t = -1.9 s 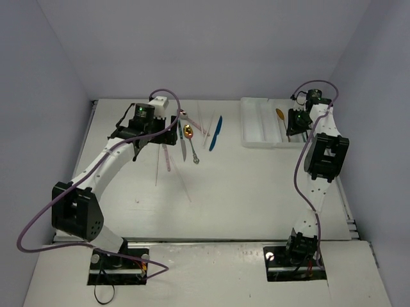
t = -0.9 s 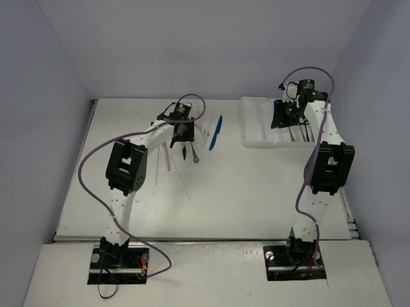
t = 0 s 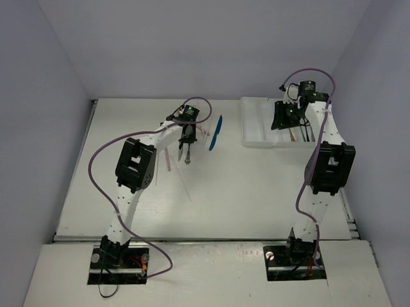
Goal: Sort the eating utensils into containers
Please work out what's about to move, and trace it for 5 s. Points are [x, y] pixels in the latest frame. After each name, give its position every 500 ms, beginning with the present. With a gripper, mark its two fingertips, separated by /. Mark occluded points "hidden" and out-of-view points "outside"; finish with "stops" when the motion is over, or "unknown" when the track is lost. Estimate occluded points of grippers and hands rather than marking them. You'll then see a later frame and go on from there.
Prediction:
gold spoon with ornate silver handle: [189, 142] [185, 131] [189, 118] [193, 118] [206, 118] [260, 111] [287, 111] [285, 117] [286, 123] stops
robot's left gripper: [188, 143]/[189, 143] [183, 128]/[185, 128] [189, 119]/[190, 119] [193, 118]/[194, 117] [185, 120]/[201, 112] [168, 123]/[188, 121] [150, 127]/[173, 128] [145, 129]/[168, 129] [149, 131]/[171, 131] [155, 137]/[174, 139] [156, 137]/[174, 138]
robot's right gripper: [272, 129]/[278, 129] [235, 128]/[241, 127] [201, 127]/[208, 127] [192, 132]/[198, 131] [196, 132]/[197, 132] [259, 124]/[261, 124] [287, 122]/[289, 122] [279, 127]/[292, 125] [263, 113]/[279, 109] [218, 110]/[226, 106] [192, 113]/[198, 110]

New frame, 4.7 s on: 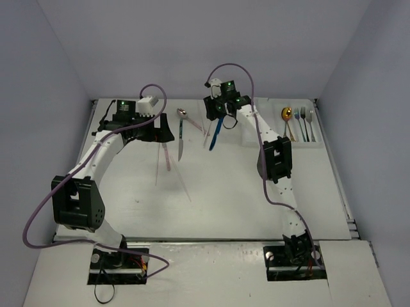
silver spoon with pink handle: [192, 122] [192, 122] [192, 122] [192, 122] [192, 122] [192, 122] [191, 124] [191, 117] [246, 89] [267, 101] [278, 112]
white chopstick: [201, 118] [201, 118] [201, 118] hidden hidden hidden hidden [211, 116] stops
robot's left gripper: [156, 137]/[174, 138] [155, 137]/[173, 137] [154, 137]/[171, 136] [152, 138]/[169, 136] [152, 138]/[169, 136] [152, 140]/[169, 138] [152, 143]/[169, 140] [145, 140]/[164, 138] [135, 141]/[156, 138] [132, 144]/[154, 141] [132, 145]/[154, 144]
robot's right gripper: [207, 117]/[214, 114] [191, 113]/[198, 110] [190, 122]/[197, 119] [194, 122]/[202, 120] [195, 125]/[204, 122] [192, 130]/[200, 125] [195, 132]/[196, 130] [194, 132]/[196, 131] [245, 86]/[247, 85] [263, 107]/[265, 107] [287, 119]/[290, 119]

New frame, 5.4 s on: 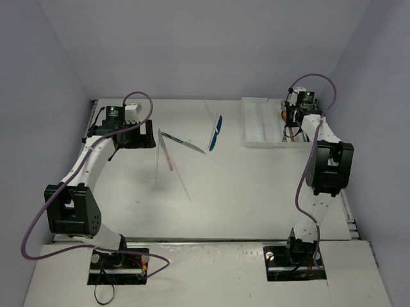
knife with green handle: [183, 143] [183, 143] [183, 143] [183, 143] [185, 143] [189, 147] [195, 152] [193, 132] [188, 121] [199, 117] [221, 113]
robot's left gripper: [134, 145]/[155, 144] [134, 145]/[156, 145] [136, 141]/[157, 145] [164, 125]/[173, 137] [170, 136]/[175, 147] [177, 152]/[177, 155] [181, 156]/[181, 158] [181, 140]/[183, 142] [182, 131]/[184, 132] [191, 133]/[194, 133] [192, 133]/[195, 133]
robot's right gripper: [289, 123]/[291, 123] [287, 127]/[291, 127] [282, 117]/[294, 117] [272, 125]/[286, 125] [269, 131]/[282, 131] [269, 131]/[281, 131] [270, 129]/[282, 130] [274, 108]/[289, 111] [223, 109]/[236, 111] [193, 122]/[204, 123] [189, 125]/[191, 125]

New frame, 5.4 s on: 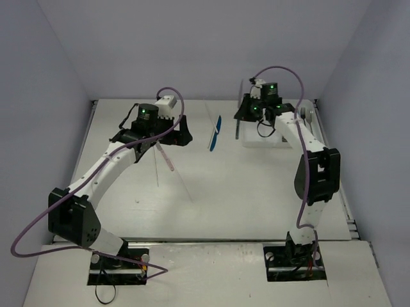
knife with green handle: [240, 110] [256, 110] [267, 116] [270, 121] [267, 122] [266, 123] [266, 123] [266, 123] [266, 123] hidden [266, 123]
knife with pink handle: [163, 152] [163, 152] [163, 152] [163, 152] [163, 152] [163, 152] [163, 151] [164, 149] [166, 133] [173, 118] [177, 113]
robot's left gripper: [173, 135]/[192, 137] [161, 146]/[181, 149] [158, 152]/[179, 155] [155, 156]/[176, 157] [155, 158]/[173, 156] [159, 154]/[172, 152] [160, 155]/[171, 153] [163, 151]/[166, 151] [163, 131]/[165, 130] [171, 117]/[173, 117] [177, 117]/[179, 117]
robot's right gripper: [233, 117]/[235, 117] [255, 113]/[258, 113] [269, 116]/[272, 115] [269, 122]/[271, 121] [265, 122]/[273, 121] [265, 112]/[274, 111] [263, 114]/[272, 114] [260, 115]/[271, 115] [242, 111]/[260, 113] [189, 119]/[204, 116] [176, 129]/[189, 126]

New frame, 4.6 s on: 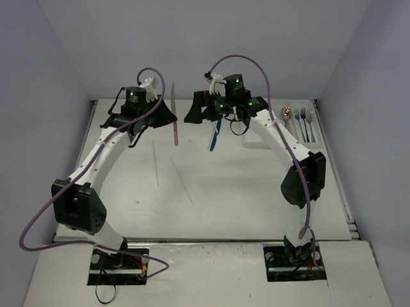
knife with pink handle: [174, 114] [177, 113] [181, 115] [189, 117] [250, 105] [260, 114] [267, 120] [264, 122] stops
robot's left gripper: [173, 118]/[175, 118] [177, 117]/[179, 117] [178, 122]/[180, 121] [168, 123]/[186, 116] [153, 124]/[175, 122] [146, 126]/[169, 127] [148, 132]/[171, 133] [157, 137]/[178, 139] [196, 134]/[204, 136] [210, 141]/[217, 144] [209, 143]/[216, 145]
robot's right gripper: [185, 120]/[200, 117] [177, 129]/[188, 127] [178, 130]/[181, 129] [189, 130]/[190, 129] [254, 115]/[256, 115] [269, 123]/[271, 123] [268, 126]/[270, 126] [263, 125]/[273, 125] [274, 100]/[285, 101] [277, 108]/[287, 110] [276, 109]/[286, 110]

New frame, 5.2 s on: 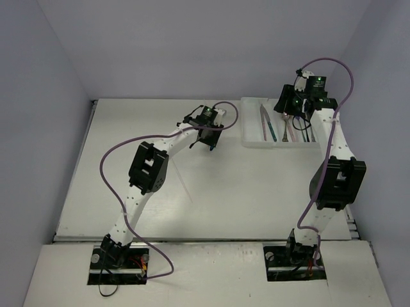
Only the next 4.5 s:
blue plastic knife: [216, 133] [216, 133] [216, 133] [217, 133] [217, 135] [211, 150] [208, 160] stops
robot's left gripper: [208, 143]/[215, 145] [210, 143]/[216, 146] [211, 141]/[218, 144] [213, 145]/[219, 148] [214, 149]/[216, 150] [201, 171]/[204, 172] [204, 170]/[212, 173] [204, 161]/[210, 163] stops

